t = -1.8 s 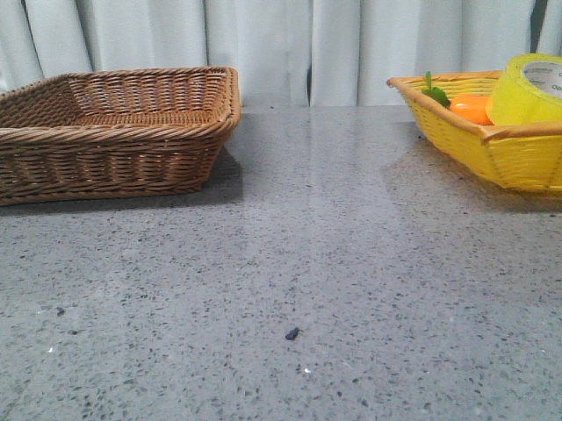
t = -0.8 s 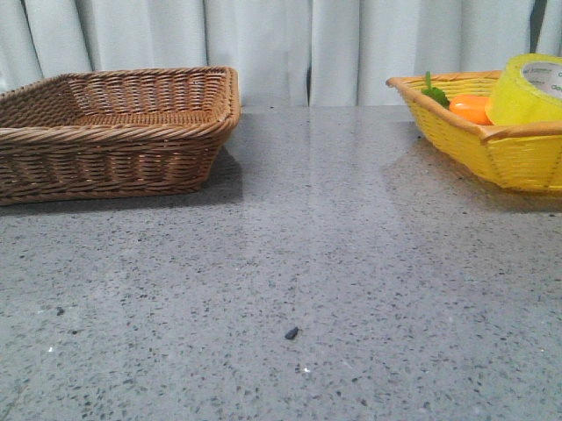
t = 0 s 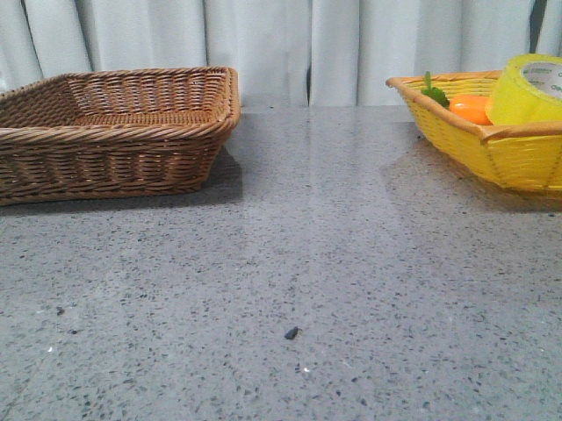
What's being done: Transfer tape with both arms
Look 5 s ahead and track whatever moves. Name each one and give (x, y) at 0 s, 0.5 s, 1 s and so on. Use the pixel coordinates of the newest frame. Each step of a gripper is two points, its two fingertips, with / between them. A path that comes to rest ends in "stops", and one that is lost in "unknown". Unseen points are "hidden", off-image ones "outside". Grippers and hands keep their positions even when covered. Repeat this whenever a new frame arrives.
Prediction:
yellow tape roll: (537, 97) (537, 97) (537, 97) (537, 97) (537, 97) (537, 97) (536, 88) (535, 51) hidden (333, 143) (331, 153)
right gripper: outside outside outside outside outside outside (489, 76)/(548, 70) (501, 25)/(533, 20) outside (282, 102)/(313, 99) outside

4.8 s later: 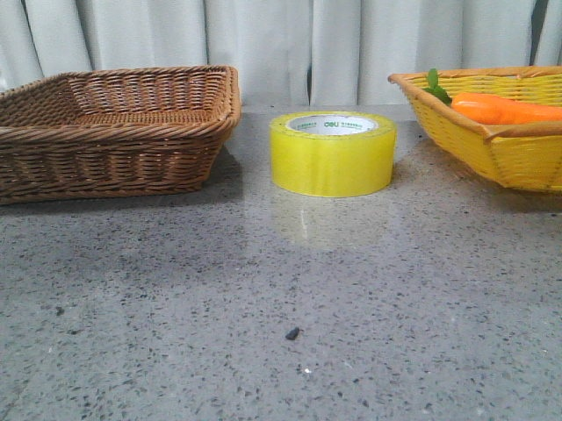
yellow tape roll: (331, 153) (331, 153) (331, 153) (331, 153) (340, 62) hidden (148, 117) stops
left gripper: outside (269, 9)/(326, 17) (307, 80)/(362, 86) (351, 138)/(388, 141) (372, 38)/(399, 35) outside (101, 0)/(143, 3) outside outside outside outside

